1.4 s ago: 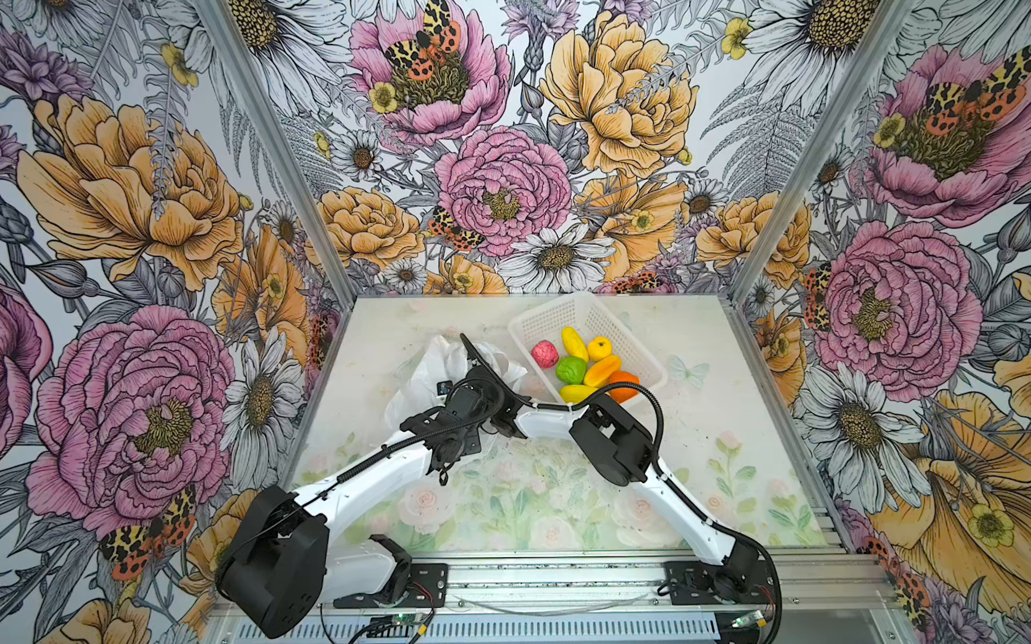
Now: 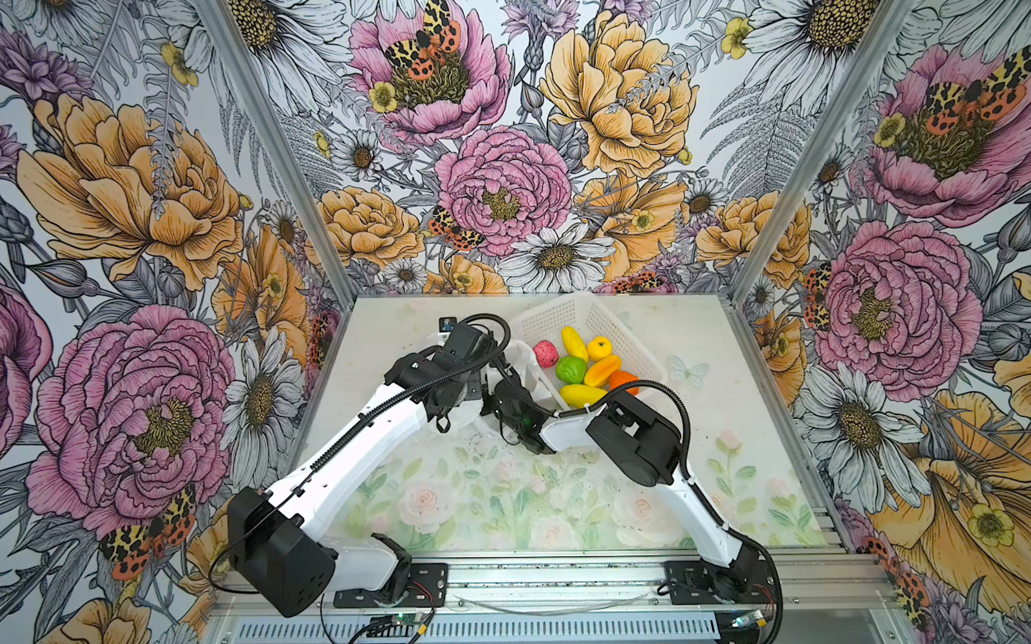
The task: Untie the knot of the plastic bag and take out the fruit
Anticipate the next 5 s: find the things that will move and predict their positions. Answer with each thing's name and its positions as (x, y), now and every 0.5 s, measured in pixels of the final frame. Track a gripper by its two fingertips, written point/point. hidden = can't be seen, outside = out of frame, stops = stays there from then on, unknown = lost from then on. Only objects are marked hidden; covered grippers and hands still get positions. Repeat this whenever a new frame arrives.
white plastic bag: (472, 383) (459, 380) (459, 382) (459, 383) (461, 386) (462, 382) (453, 370) (455, 361) (457, 356) (455, 355) (450, 350)
round yellow fruit: hidden hidden hidden hidden hidden (498, 370) (546, 358) (601, 347) stops
robot's left gripper: (455, 381)/(455, 381) (457, 364)/(457, 364) (454, 399)/(454, 399) (450, 404)/(450, 404) (450, 410)/(450, 410) (445, 408)/(445, 408) (445, 399)/(445, 399) (454, 391)/(454, 391) (455, 384)/(456, 384) (455, 377)/(455, 377) (444, 345)/(456, 341)
robot's right gripper: (460, 383)/(486, 376) (478, 383)/(505, 379) (457, 363)/(490, 359) (466, 386)/(496, 380) (474, 393)/(492, 387) (480, 379)/(498, 373) (536, 353)/(554, 346) (602, 338)/(619, 340) (588, 346)/(609, 348) (592, 347)/(622, 351) (615, 340)/(649, 344)

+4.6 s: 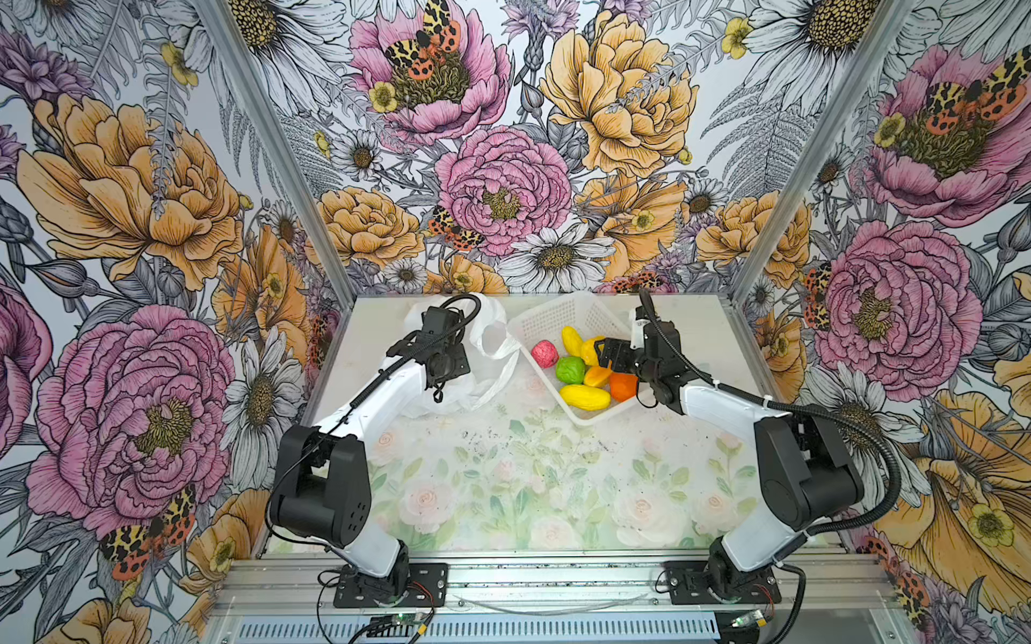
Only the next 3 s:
white plastic bag: (454, 354) (449, 349) (443, 343) (440, 343) (440, 343) (443, 337) (445, 333)
robot's left gripper: (451, 366)/(452, 366) (438, 348)/(464, 339) (391, 358)/(434, 343) (347, 415)/(391, 395) (351, 409)/(392, 391) (377, 388)/(417, 379) (384, 375)/(424, 368)
robot's right gripper: (595, 344)/(626, 348) (624, 336)/(661, 341) (687, 328)/(731, 344) (708, 383)/(752, 399) (686, 381)/(728, 390) (680, 373)/(722, 380) (680, 373)/(721, 380)

